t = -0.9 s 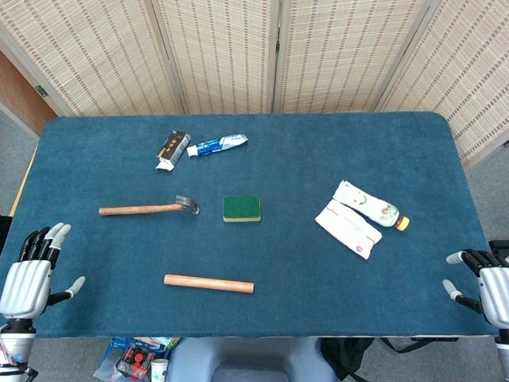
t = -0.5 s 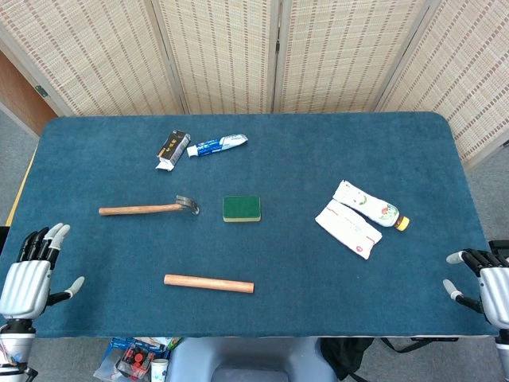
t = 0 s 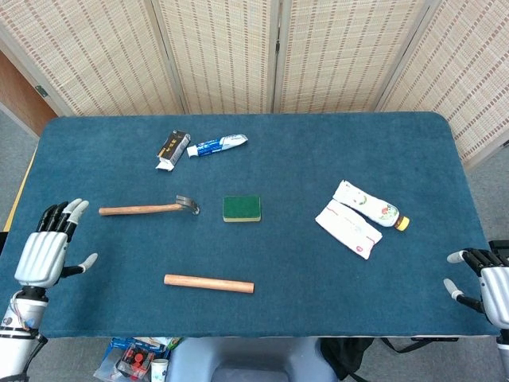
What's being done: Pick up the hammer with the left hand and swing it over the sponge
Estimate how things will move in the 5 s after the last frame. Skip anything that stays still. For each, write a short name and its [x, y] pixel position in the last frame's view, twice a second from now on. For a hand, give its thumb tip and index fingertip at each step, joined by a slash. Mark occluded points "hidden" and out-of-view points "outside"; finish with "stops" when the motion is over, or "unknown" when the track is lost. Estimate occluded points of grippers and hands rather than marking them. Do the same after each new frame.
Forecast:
wooden-handled claw hammer: [151, 208] [151, 208] [151, 208] [151, 208] [151, 208] [151, 209] [150, 211] [151, 210] [162, 199] [179, 196] [189, 198]
left robot hand: [96, 255]/[87, 202] [130, 227]/[133, 189] [146, 212]/[151, 181] [158, 217]/[163, 192] [164, 218]/[168, 197] [168, 216]/[171, 201] [168, 212]/[170, 203] [172, 209]/[172, 200] [182, 198]/[185, 187] [200, 198]/[204, 187] [212, 202]/[216, 192]
right robot hand: [445, 280]/[448, 259] [444, 280]/[446, 259] [446, 280]/[449, 259] [449, 280]/[453, 259] [452, 282]/[455, 260] stops

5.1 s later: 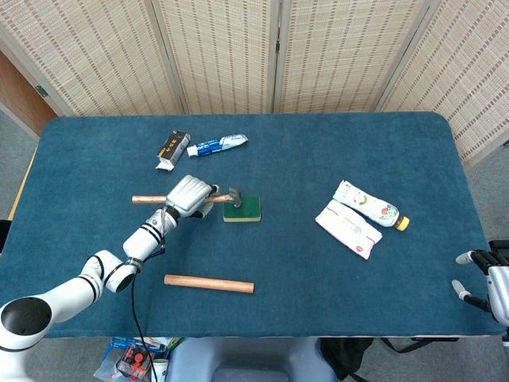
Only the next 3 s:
wooden-handled claw hammer: [189, 199] [194, 201] [195, 206] [171, 199] [162, 203] [167, 217] [167, 218]
left robot hand: [212, 203]/[216, 193] [216, 205]/[220, 195] [217, 210]/[222, 201] [193, 199]/[196, 188] [185, 200]/[190, 180] [178, 203]/[181, 163] [165, 202]/[164, 159]

